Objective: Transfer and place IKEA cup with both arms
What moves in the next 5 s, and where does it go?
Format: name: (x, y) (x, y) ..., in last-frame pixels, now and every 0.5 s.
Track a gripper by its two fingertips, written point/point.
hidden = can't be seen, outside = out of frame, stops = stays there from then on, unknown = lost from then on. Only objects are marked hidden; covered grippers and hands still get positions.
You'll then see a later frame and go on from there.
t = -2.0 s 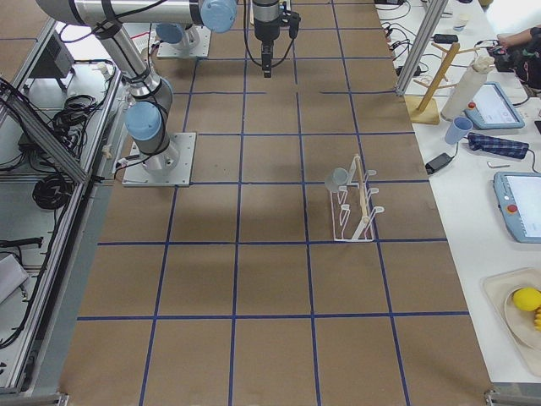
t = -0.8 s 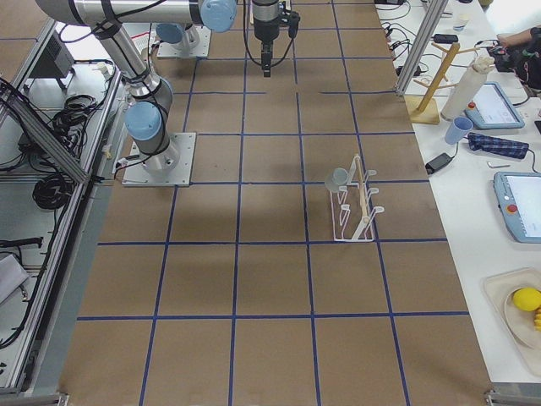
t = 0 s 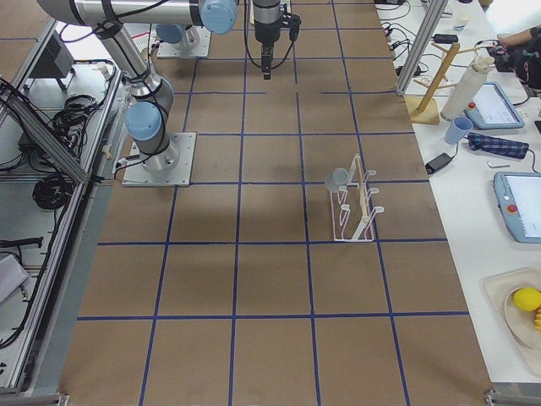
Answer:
robot's right gripper: (270, 62)/(268, 79) (271, 62)/(268, 79) (271, 62)/(269, 79) (272, 63)/(269, 80) (279, 79)/(275, 97) (295, 105)/(294, 124) (309, 126)/(314, 147) (320, 138)/(332, 158) (329, 147)/(344, 165) (332, 154)/(348, 172) (333, 158)/(348, 175)

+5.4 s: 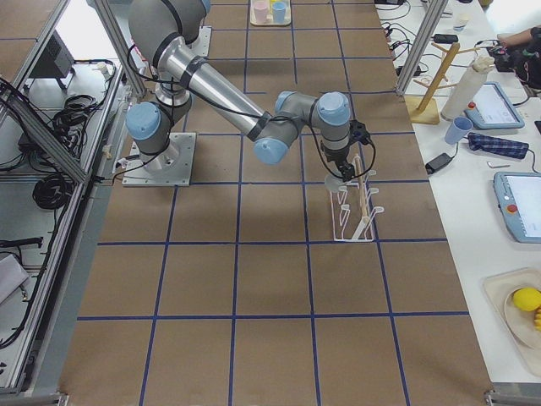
pale grey IKEA cup: (336, 179) (336, 179) (336, 179) (336, 179) (337, 179) (337, 179) (337, 177) (337, 176) (337, 172) (331, 162) (325, 129)
robot's right gripper: (332, 162)/(346, 181) (331, 164)/(346, 182) (332, 166)/(346, 185) (332, 168)/(345, 187) (332, 170)/(344, 187) (335, 171)/(345, 185) (337, 170)/(348, 184) (336, 165)/(347, 179) (334, 162)/(345, 176) (328, 154)/(339, 168) (321, 125)/(333, 138)

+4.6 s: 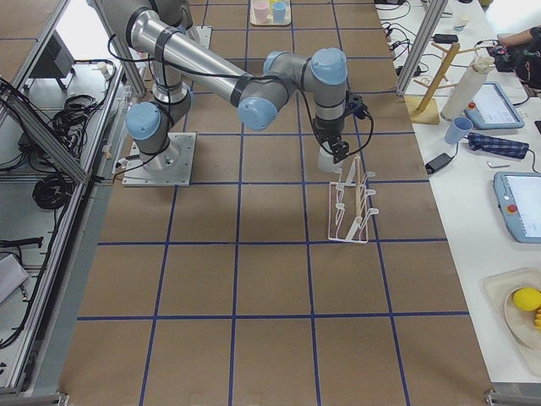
pale grey IKEA cup: (330, 160) (323, 119) (318, 82) hidden hidden hidden hidden hidden hidden hidden hidden
robot's left gripper: outside outside outside (288, 4)/outside outside outside outside outside outside outside outside
robot's right gripper: (326, 150)/(338, 164) (320, 114)/(332, 127) (314, 58)/(323, 73) (307, 8)/(311, 28) outside/(301, 16) outside/(295, 9) outside/(291, 2) stops

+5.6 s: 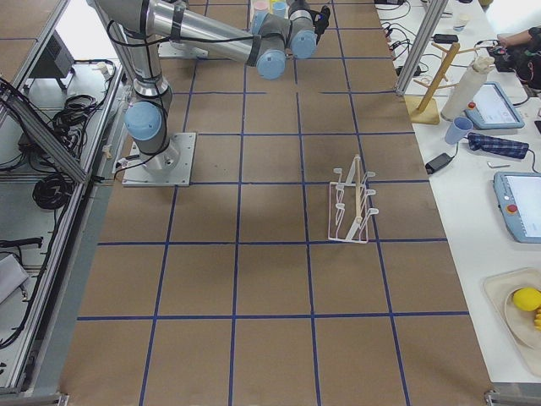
robot's right gripper: outside/(294, 8) (312, 2)/(305, 27) (307, 26)/(299, 52) (293, 47)/(285, 68) (281, 53)/(275, 70) (279, 56)/(276, 73) (279, 60)/(278, 77) stops

